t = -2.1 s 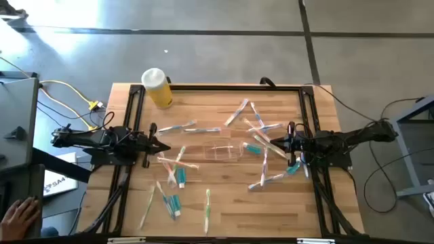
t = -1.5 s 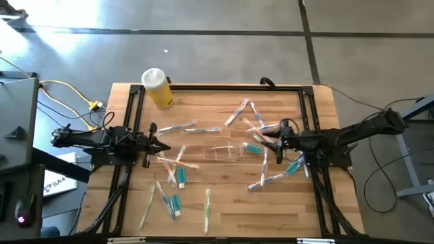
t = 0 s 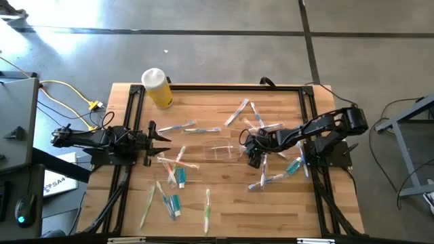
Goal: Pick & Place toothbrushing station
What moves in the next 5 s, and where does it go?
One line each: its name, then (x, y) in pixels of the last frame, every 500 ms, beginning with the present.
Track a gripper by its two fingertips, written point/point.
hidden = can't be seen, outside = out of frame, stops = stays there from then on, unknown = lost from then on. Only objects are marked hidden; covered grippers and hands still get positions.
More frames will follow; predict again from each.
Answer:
teal toothpaste tube: (252, 148) (253, 147) (251, 148) (244, 153) (243, 157) stops
robot's left gripper: (172, 142)/(171, 149) (171, 140)/(171, 147) (174, 136)/(173, 143) (212, 146)/(211, 153) (233, 154)/(232, 160) (235, 153)/(233, 160) (235, 157)/(232, 163) stops
robot's right gripper: (252, 153)/(254, 146) (256, 151)/(257, 146) (252, 148)/(253, 143) (240, 156)/(241, 151) (240, 160)/(240, 155) stops

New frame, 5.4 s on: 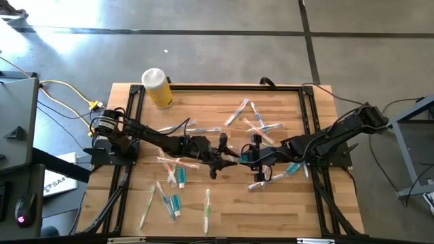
teal toothpaste tube: (243, 159) (243, 158) (243, 158) (241, 155) (234, 150) (224, 144) (215, 141) (216, 144) stops
robot's left gripper: (240, 158)/(238, 164) (240, 157)/(238, 163) (239, 156)/(238, 160) (239, 154)/(238, 158) (230, 144)/(229, 148) (217, 141)/(216, 146) (216, 137)/(215, 141) (220, 141)/(219, 145) stops
robot's right gripper: (240, 163)/(240, 156) (240, 163)/(240, 156) (240, 162)/(240, 156) (239, 158)/(241, 147) (249, 156)/(252, 143) stops

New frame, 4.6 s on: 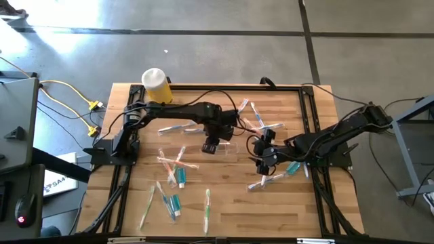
robot's left gripper: (218, 140)/(217, 143) (220, 140)/(219, 143) (221, 139)/(220, 144) (222, 138)/(220, 144) (222, 134)/(220, 141) (210, 131)/(209, 138) (187, 123)/(188, 130) (179, 126)/(180, 132) (177, 126)/(178, 131) (174, 127)/(176, 132) (176, 131)/(176, 131)

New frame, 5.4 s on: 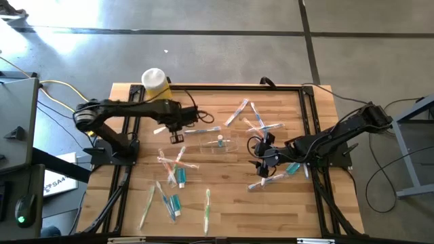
wrapped light blue toothbrush: (174, 125) (200, 135) (223, 147) (229, 150) (232, 150) (233, 150) (234, 151) (233, 144) (232, 137) (229, 136) (227, 137)
robot's left gripper: (178, 123)/(178, 124) (211, 131)/(211, 131) (227, 154)/(227, 154) (233, 155)/(232, 155) (234, 154)/(234, 155) (234, 154)/(234, 155) (234, 150)/(232, 161) (224, 138)/(222, 150) stops
robot's right gripper: (249, 161)/(252, 149) (239, 163)/(240, 150) (233, 160)/(232, 145) (233, 161)/(230, 145) (229, 161)/(226, 147) (226, 154)/(226, 154) (230, 154)/(230, 153) (239, 136)/(239, 135) (230, 128)/(230, 128) (224, 129)/(224, 129) (223, 128)/(223, 127)

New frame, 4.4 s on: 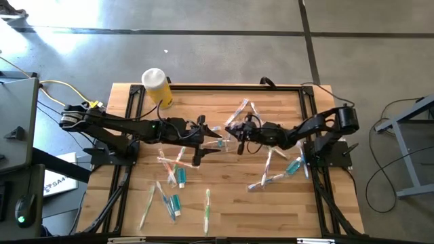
wrapped blue toothbrush: (265, 127) (265, 127) (265, 127) (265, 127) (265, 127) (265, 127) (265, 127) (266, 124) (268, 115) (254, 133) (236, 146)
wrapped blue toothbrush: (258, 117) (258, 117) (258, 117) (258, 117) (258, 117) (258, 117) (258, 117) (260, 116) (264, 113) (268, 112) (270, 111)
wrapped pink toothbrush: (258, 131) (258, 131) (258, 131) (258, 131) (258, 131) (258, 131) (258, 131) (260, 129) (264, 124) stops
robot's left gripper: (223, 139)/(221, 151) (222, 140)/(221, 152) (222, 141)/(221, 153) (221, 141)/(220, 153) (221, 141)/(220, 153) (221, 141)/(219, 153) (220, 142)/(218, 154) (220, 143)/(219, 154) (221, 145)/(220, 156) (224, 141)/(223, 153) (232, 139)/(232, 151)
robot's right gripper: (225, 129)/(225, 128) (223, 126)/(223, 126) (222, 131)/(222, 129) (228, 138)/(229, 129) (251, 131)/(254, 121) (270, 125)/(274, 117) (272, 130)/(276, 122) (271, 130)/(273, 124) (278, 120)/(278, 120) (256, 126)/(257, 125) (235, 150)/(235, 149)

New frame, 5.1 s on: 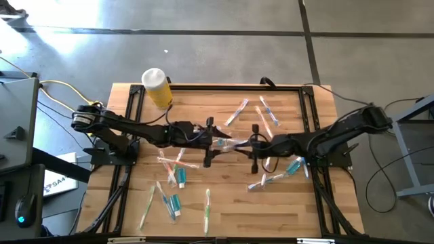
wrapped blue toothbrush: (232, 148) (229, 148) (225, 147) (212, 141) (201, 134) (201, 133) (202, 133) (204, 132) (208, 132) stops
robot's left gripper: (233, 139)/(232, 151) (233, 140)/(232, 153) (232, 147)/(232, 148) (217, 141)/(217, 142) (208, 132)/(208, 133) (206, 133)/(206, 133) (205, 134)/(206, 135) (206, 132)/(208, 138) (207, 128)/(209, 137) (206, 128)/(208, 137) (201, 130)/(203, 140)
robot's right gripper: (232, 148)/(232, 147) (230, 148)/(230, 147) (231, 152)/(231, 147) (235, 150)/(239, 136) (235, 151)/(239, 138) (235, 151)/(239, 138) (235, 159)/(237, 145) (241, 164)/(243, 150) (267, 170)/(273, 164) (283, 171)/(293, 171) (288, 172)/(298, 174)

